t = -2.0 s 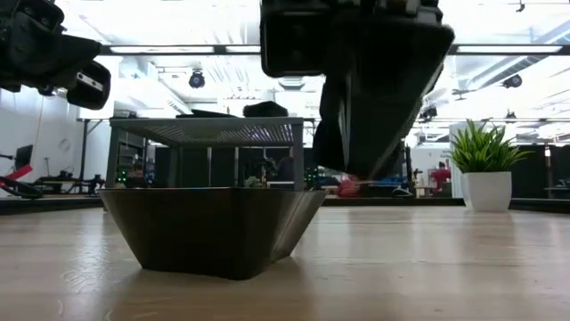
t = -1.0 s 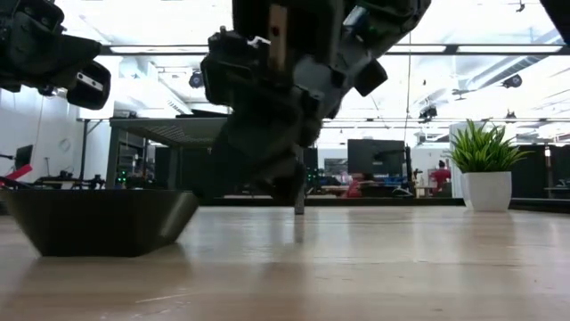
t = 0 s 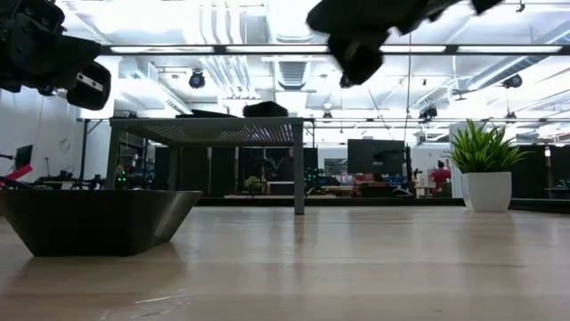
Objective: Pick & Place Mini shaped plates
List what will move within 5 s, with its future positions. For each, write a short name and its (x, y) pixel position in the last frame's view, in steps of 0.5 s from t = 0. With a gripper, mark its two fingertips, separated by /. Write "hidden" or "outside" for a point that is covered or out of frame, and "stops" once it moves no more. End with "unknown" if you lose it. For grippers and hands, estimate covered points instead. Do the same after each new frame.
black hexagonal mini plate: (94, 221) (94, 221) (94, 221) (94, 221) (94, 221) (94, 221) (94, 221) (96, 221) (103, 219) (169, 135) (185, 34)
robot's left gripper: (95, 62)/(95, 61) (95, 61)/(95, 61) (102, 51)/(102, 51) (111, 45)/(111, 45) (142, 63)/(133, 42) (162, 100)/(149, 75) (165, 168)/(146, 157) (155, 217)/(134, 218) (156, 208)/(148, 208) (182, 120)/(182, 120) (180, 11)/(180, 11)
robot's right gripper: (306, 31)/(306, 31) outside outside outside outside (484, 77)/(484, 77) (484, 81)/(484, 81) stops

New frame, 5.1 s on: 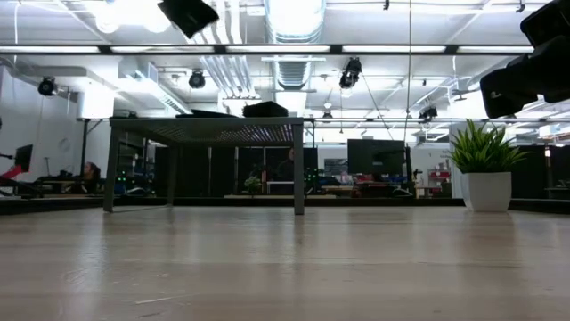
black hexagonal mini plate: (188, 14) (184, 50) (197, 97) (202, 100) (205, 107) (208, 115) stops
robot's left gripper: (175, 4)/(175, 4) (168, 38)/(168, 38) (179, 89)/(179, 89) (184, 88)/(184, 88) (187, 97)/(187, 97) (191, 104)/(195, 102) (185, 88)/(195, 81) (181, 71)/(182, 71) (165, 74)/(165, 74) (150, 93)/(150, 93) (144, 98)/(144, 98)

